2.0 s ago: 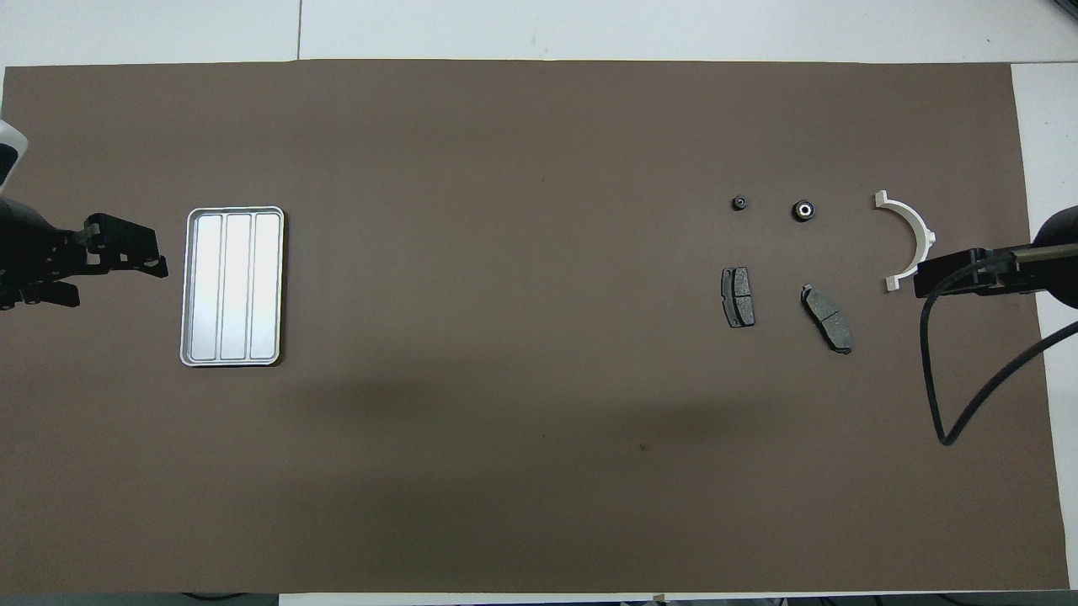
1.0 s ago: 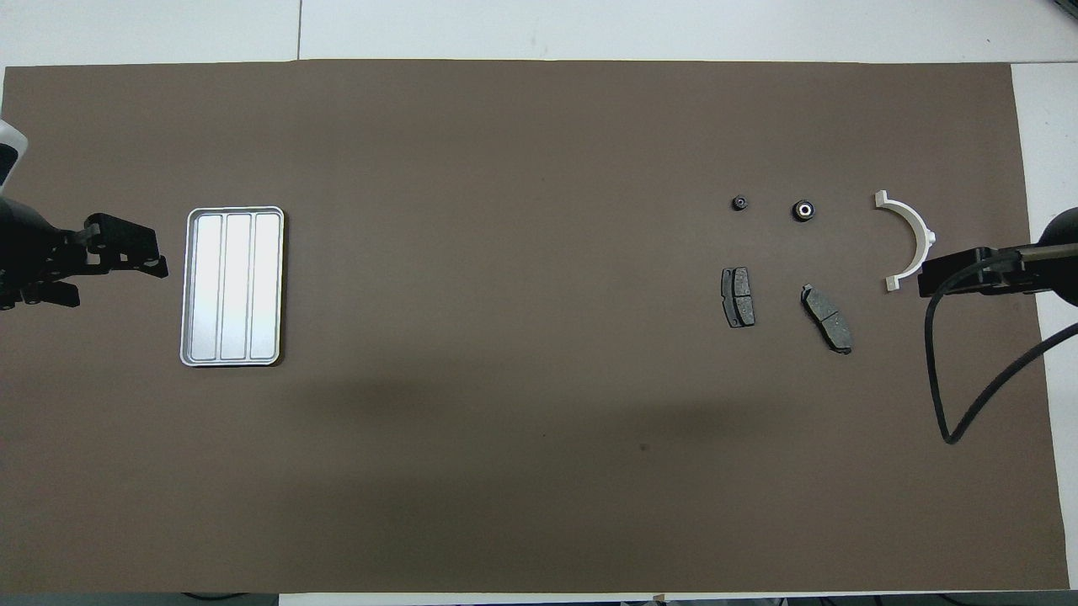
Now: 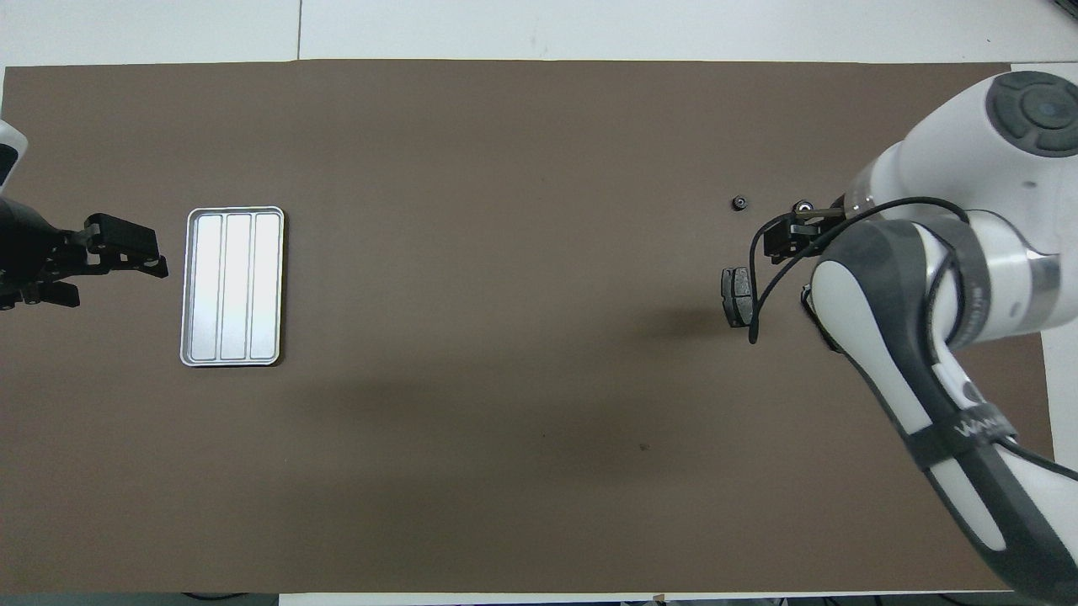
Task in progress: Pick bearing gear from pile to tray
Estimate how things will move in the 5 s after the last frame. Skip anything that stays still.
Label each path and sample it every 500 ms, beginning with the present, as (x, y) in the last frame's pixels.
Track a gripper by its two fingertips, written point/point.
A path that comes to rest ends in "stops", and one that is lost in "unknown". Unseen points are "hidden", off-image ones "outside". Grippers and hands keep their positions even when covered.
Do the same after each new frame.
robot's right gripper: (854, 258)/(781, 257) (791, 237)/(729, 232) (773, 221)/(716, 218) (783, 211)/(725, 208) (777, 208)/(730, 204) (769, 202)/(733, 197) (762, 203)/(732, 198) (753, 201)/(739, 199) (766, 210)/(751, 207) (760, 218)/(741, 215) (575, 263)/(559, 254)

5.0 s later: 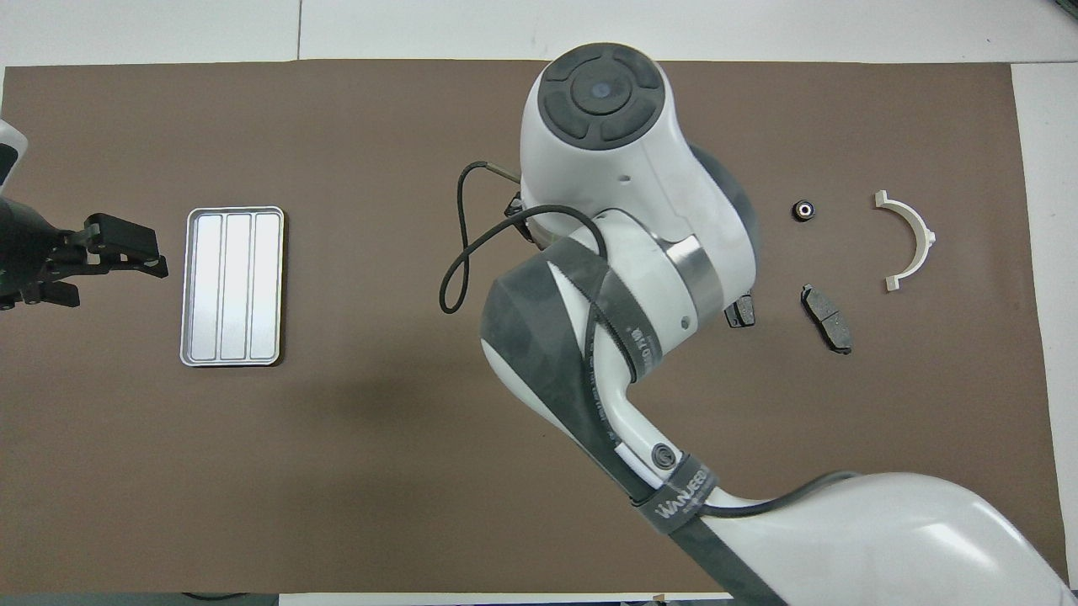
robot's left gripper: (156, 266)/(72, 294) (156, 266)/(72, 294) (156, 266)/(72, 294) (156, 266)/(72, 294) (156, 266)/(72, 294) (156, 266)/(72, 294) (156, 266)/(72, 294) (156, 266)/(72, 294) (157, 267)/(72, 295) (183, 271)/(98, 295) (355, 274)/(281, 305)
robot's right gripper: (580, 263)/(564, 254) (491, 296)/(479, 285) (492, 304)/(482, 294) (523, 312)/(494, 285) (649, 237)/(589, 210) (813, 182)/(741, 179) (859, 193)/(795, 197) (851, 211)/(791, 214) (836, 207)/(779, 210) stops

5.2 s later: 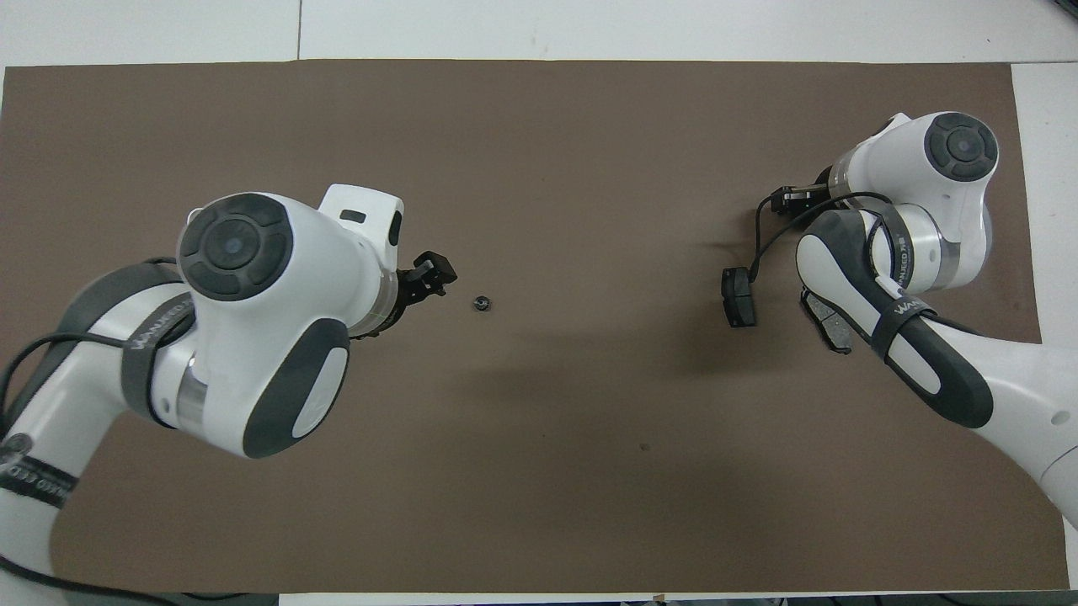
small black bearing gear: (482, 303) hidden hidden hidden hidden (295, 284) (244, 301) (229, 311) (229, 316) stops
robot's left gripper: (421, 287)/(357, 325) (517, 288)/(466, 322) (506, 279)/(466, 307) (500, 290)/(465, 314) (485, 301)/(473, 309) (355, 280)/(340, 286) (233, 300)/(217, 300) (227, 318)/(212, 319) (229, 314)/(215, 316) (236, 313)/(221, 315) (239, 317)/(224, 319)
robot's right gripper: (826, 206)/(782, 208) (815, 204)/(794, 205) (816, 206)/(795, 207) (820, 217)/(799, 218) (842, 213)/(818, 215) (842, 217)/(818, 218) (676, 261)/(653, 253) (535, 313)/(513, 297) (483, 342)/(464, 325) (487, 340)/(471, 326) (496, 341)/(481, 327)

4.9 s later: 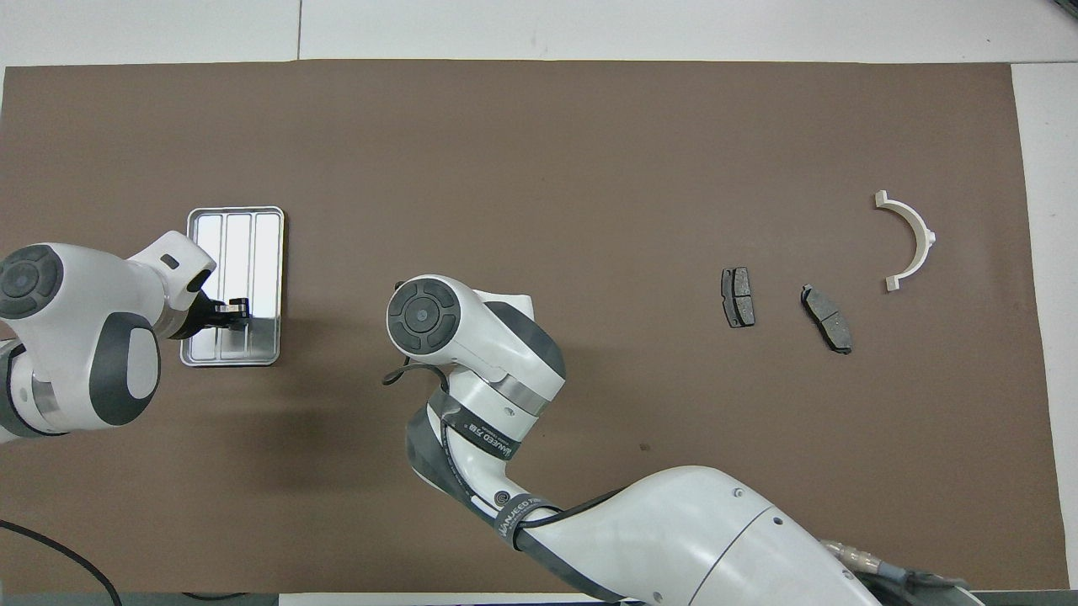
black bearing gear with silver centre: hidden hidden hidden (483, 337) hidden hidden hidden (307, 271) (253, 253) (237, 250) (237, 254)
robot's left gripper: (237, 316)/(223, 318) (253, 305)/(210, 311) (324, 284)/(266, 301) (460, 305)/(406, 336) (506, 312)/(458, 344) (501, 313)/(462, 340) (494, 323)/(476, 334) (382, 274)/(362, 283) (253, 239)/(230, 246) (242, 239)/(220, 245) (250, 245)/(229, 250)
robot's right gripper: (496, 341)/(480, 328) (512, 342)/(481, 313) (563, 305)/(513, 264) (789, 231)/(702, 217) (911, 200)/(821, 199) (918, 199)/(829, 201) (973, 237)/(877, 241) (996, 271)/(902, 272) (1030, 252)/(938, 247) (1033, 276)/(939, 272) (1028, 262)/(934, 259)

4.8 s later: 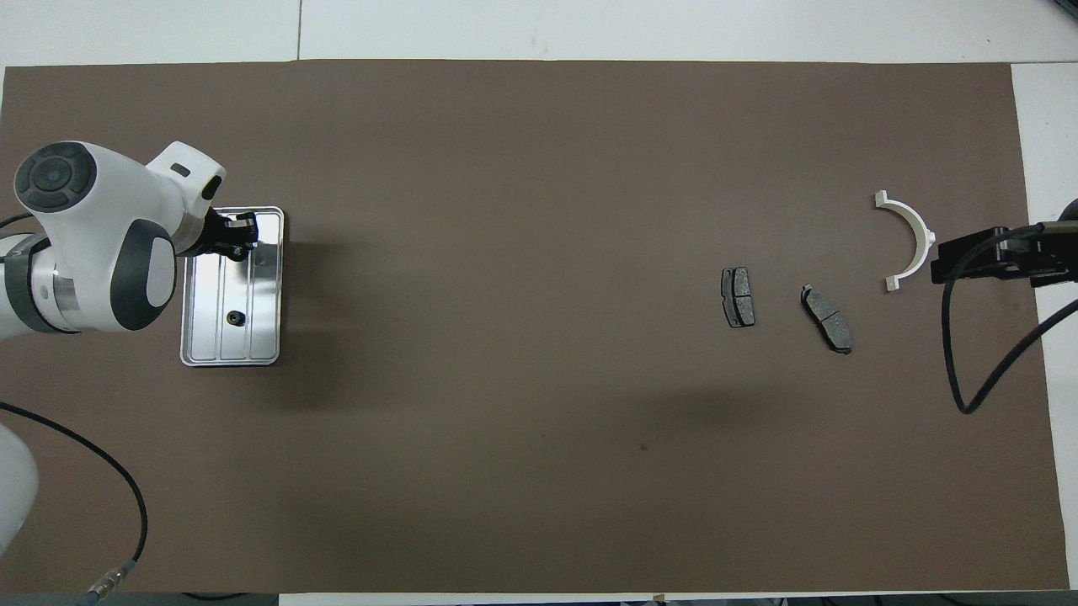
robot's left gripper: (247, 243)/(226, 248) (248, 245)/(227, 250) (243, 246)/(221, 251) (238, 243)/(176, 257) (176, 279)/(97, 298) (171, 277)/(90, 297) (156, 258)/(70, 279) (161, 267)/(74, 287) stops

